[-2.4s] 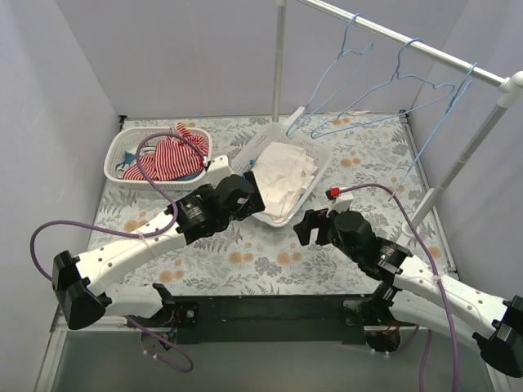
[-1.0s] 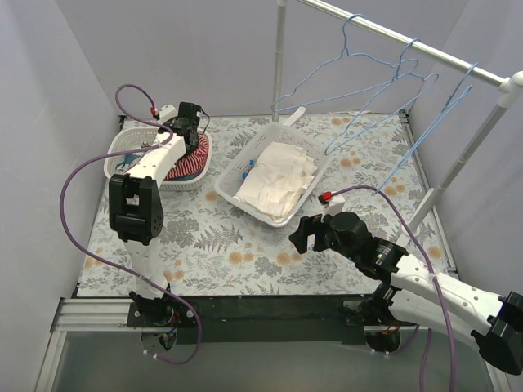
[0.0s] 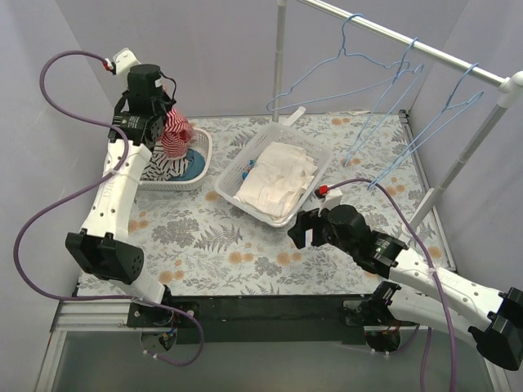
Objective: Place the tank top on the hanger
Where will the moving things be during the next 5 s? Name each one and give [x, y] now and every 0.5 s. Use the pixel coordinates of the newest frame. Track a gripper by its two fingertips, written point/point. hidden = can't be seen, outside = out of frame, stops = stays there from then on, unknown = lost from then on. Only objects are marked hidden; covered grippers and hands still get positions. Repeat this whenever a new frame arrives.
red and white striped tank top: [172, 131] [187, 124] [206, 127] [210, 174] [219, 232] [219, 232] [218, 231] [237, 216] [242, 208] [239, 206] [238, 203]
robot's left gripper: [158, 99]/[160, 97] [169, 71]/[171, 70] [181, 74]/[182, 73] [184, 110]/[186, 109] [199, 178]/[214, 166] [176, 195]/[195, 177] [169, 217]/[184, 198] [195, 208]/[206, 199] [245, 258]/[262, 254] [269, 255]/[285, 250] [272, 249]/[274, 248]
robot's right gripper: [289, 231]/[311, 222] [286, 221]/[309, 213] [280, 216]/[303, 206] [271, 213]/[292, 203] [266, 247]/[280, 235] [256, 283]/[269, 270] [248, 265]/[248, 265] [264, 164]/[264, 164] [261, 165]/[261, 165] [269, 171]/[269, 171] [272, 172]/[272, 172]

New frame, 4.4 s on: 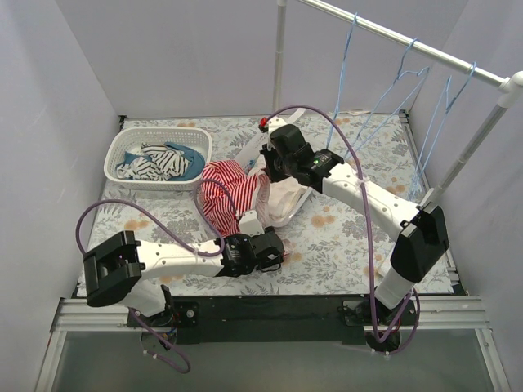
red and white striped tank top: [239, 206] [239, 206] [236, 190] [241, 178] [251, 188] [257, 226] [257, 231] [257, 231] [257, 231] [258, 235] [258, 237]
robot's left gripper: [264, 257]/[281, 253] [277, 252]/[279, 252] [215, 181]/[216, 180] [142, 73]/[144, 72] [189, 115]/[192, 114] [212, 168]/[214, 167] [215, 175]/[218, 174] [216, 176]/[219, 174] [210, 176]/[212, 174] [206, 190]/[208, 189] [206, 181]/[226, 173]
robot's right gripper: [267, 171]/[267, 171] [270, 172]/[270, 172] [271, 152]/[271, 152] [295, 78]/[295, 78] [293, 119]/[293, 119] [293, 191]/[293, 191] [289, 182]/[303, 179] [276, 199]/[289, 195] [285, 187]/[285, 187] [300, 206]/[300, 206] [301, 221]/[310, 219]

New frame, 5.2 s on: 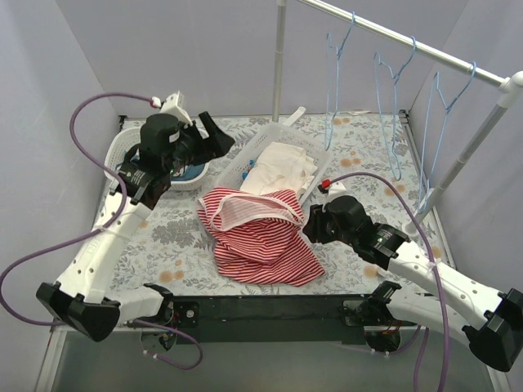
blue wire hanger: [335, 80] [344, 78] [337, 78] [338, 79] [339, 79] [339, 78] [336, 76] [334, 71] [332, 57] [298, 78] [256, 138]
robot's left gripper: [212, 149]/[234, 141] [288, 118]/[315, 117] [310, 105]/[335, 106] [320, 105]/[340, 109] [313, 99]/[341, 101] [319, 93]/[346, 97] [319, 94]/[324, 96] [320, 97]/[322, 97] [314, 81]/[316, 82] [280, 99]/[283, 100] [221, 161]/[223, 162]
robot's right gripper: [303, 229]/[312, 227] [305, 245]/[314, 243] [305, 252]/[314, 249] [304, 252]/[313, 249] [304, 253]/[313, 250] [304, 253]/[313, 250] [304, 253]/[313, 250] [303, 250]/[312, 247] [304, 247]/[313, 244] [303, 243]/[312, 240] [304, 228]/[314, 225]

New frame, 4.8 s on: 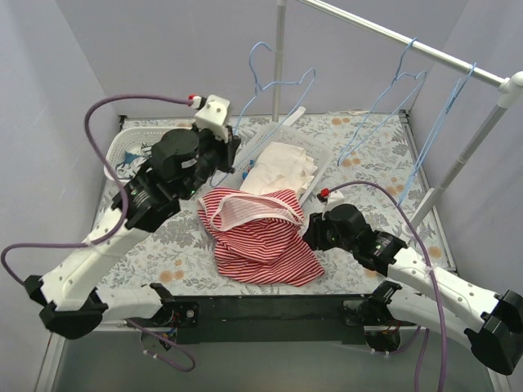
blue wire hanger: [264, 112] [244, 175] [236, 207] [235, 209] [234, 210] [237, 210] [246, 195] [261, 199] [267, 200] stops
robot's left gripper: [239, 137]/[241, 138] [215, 198]/[217, 200] [213, 220]/[214, 221] [212, 223]/[213, 224] [209, 224]/[211, 226] [211, 223]/[213, 225] [226, 209]/[228, 210] [246, 212]/[247, 213] [247, 213]/[249, 215] [247, 216]/[248, 217] [219, 198]/[235, 197]
robot's right gripper: [303, 237]/[312, 233] [300, 219]/[308, 218] [296, 216]/[296, 216] [294, 200]/[294, 200] [297, 196]/[297, 196] [294, 191]/[294, 191] [270, 184]/[270, 184] [262, 186]/[276, 177] [256, 178]/[271, 167] [256, 166]/[256, 166] [267, 173]/[267, 173]

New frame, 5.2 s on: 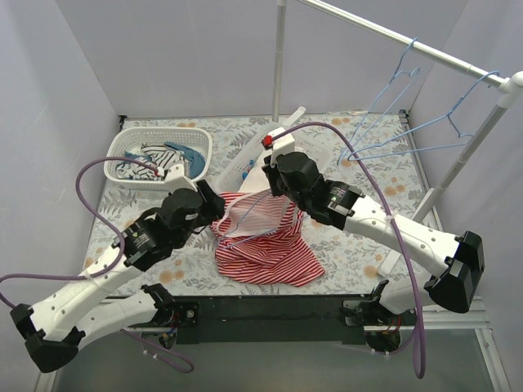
red and white striped tank top: [263, 237] [264, 237] [264, 237] [263, 237] [259, 234] [256, 229] [254, 224] [256, 222] [262, 219] [264, 219] [266, 217]
blue wire hanger: [271, 201] [272, 198] [272, 199] [275, 184] [269, 175] [254, 159] [250, 152] [254, 150] [259, 151] [260, 152] [254, 142]
robot's left gripper: [210, 204]/[224, 200] [209, 223]/[221, 219] [216, 225]/[218, 224] [210, 219]/[212, 218] [211, 191]/[213, 190] [211, 164]/[213, 164] [185, 140]/[209, 137] [195, 156]/[215, 162] [204, 178]/[221, 187] [218, 192]/[220, 194] [226, 186]/[228, 187]
robot's right gripper: [268, 172]/[268, 172] [268, 169]/[268, 169] [270, 168]/[270, 168] [274, 153]/[274, 153] [264, 150]/[264, 150] [246, 116]/[247, 115] [238, 112]/[238, 112] [242, 104]/[243, 104] [243, 110]/[243, 109] [244, 109]/[245, 109] [255, 136]/[274, 124]

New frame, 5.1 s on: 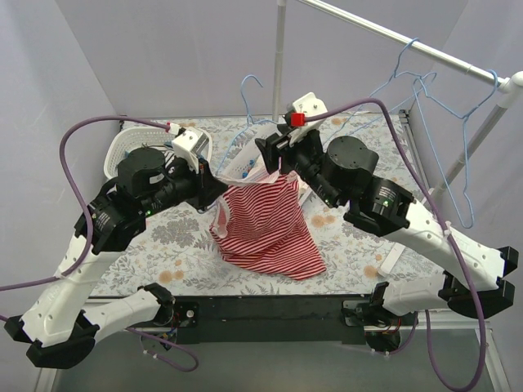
red and white striped tank top: [266, 217] [272, 205] [283, 193] [300, 187] [317, 164] [323, 159] [327, 158] [332, 158] [337, 158] stops
blue wire hanger: [253, 140] [266, 127] [287, 118] [320, 116] [328, 81] [331, 83] [332, 81] [340, 81] [352, 81] [360, 85] [355, 87]
robot's left gripper: [226, 185]/[228, 186] [236, 170]/[238, 171] [253, 158]/[256, 160] [292, 155]/[294, 156] [303, 131]/[306, 132] [308, 132]/[311, 133] [309, 129]/[312, 131] [311, 127]/[314, 129] [324, 126]/[326, 127] [331, 126]/[334, 128] [303, 121]/[336, 138]
robot's right gripper: [256, 138]/[276, 125] [262, 200]/[278, 181] [276, 253]/[288, 241] [283, 268]/[294, 258] [280, 268]/[290, 259] [249, 248]/[257, 240] [281, 221]/[294, 219] [310, 208]/[324, 210] [318, 208]/[332, 210] [316, 211]/[331, 213] [310, 218]/[328, 218]

